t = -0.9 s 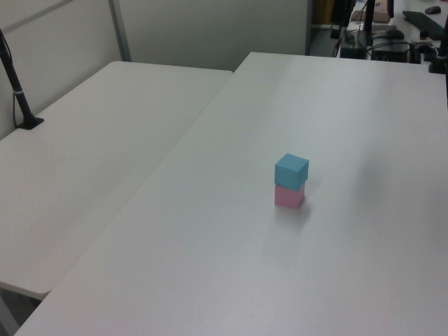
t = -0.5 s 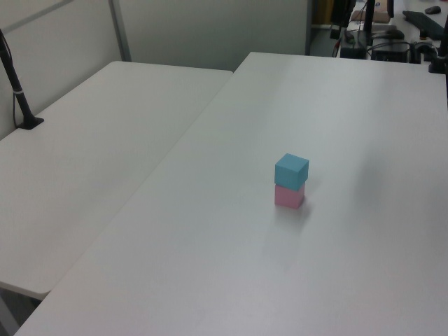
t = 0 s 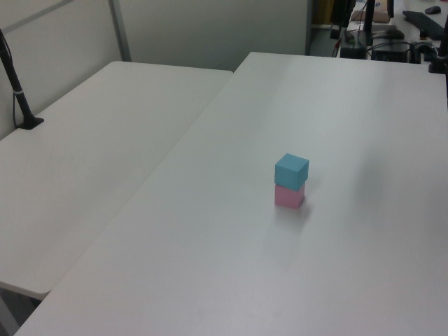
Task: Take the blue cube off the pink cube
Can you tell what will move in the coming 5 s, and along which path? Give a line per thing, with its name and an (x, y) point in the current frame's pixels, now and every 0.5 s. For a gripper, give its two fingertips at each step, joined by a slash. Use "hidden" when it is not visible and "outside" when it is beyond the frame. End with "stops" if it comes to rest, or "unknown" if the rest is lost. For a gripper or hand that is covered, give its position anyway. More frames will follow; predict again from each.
blue cube: (291, 172) (291, 172) (291, 172) (291, 172) (291, 173) (290, 170) (313, 169) (339, 189) (344, 205) (345, 207) (346, 209)
robot gripper: (335, 38)/(345, 27) (330, 68)/(339, 56) (303, 109)/(317, 96) (293, 143)/(309, 127) (285, 172)/(303, 153) (285, 174)/(298, 157) (309, 175)/(318, 158) (337, 195)/(343, 177) (340, 206)/(346, 187) (327, 167)/(339, 147) (319, 117)/(335, 97)

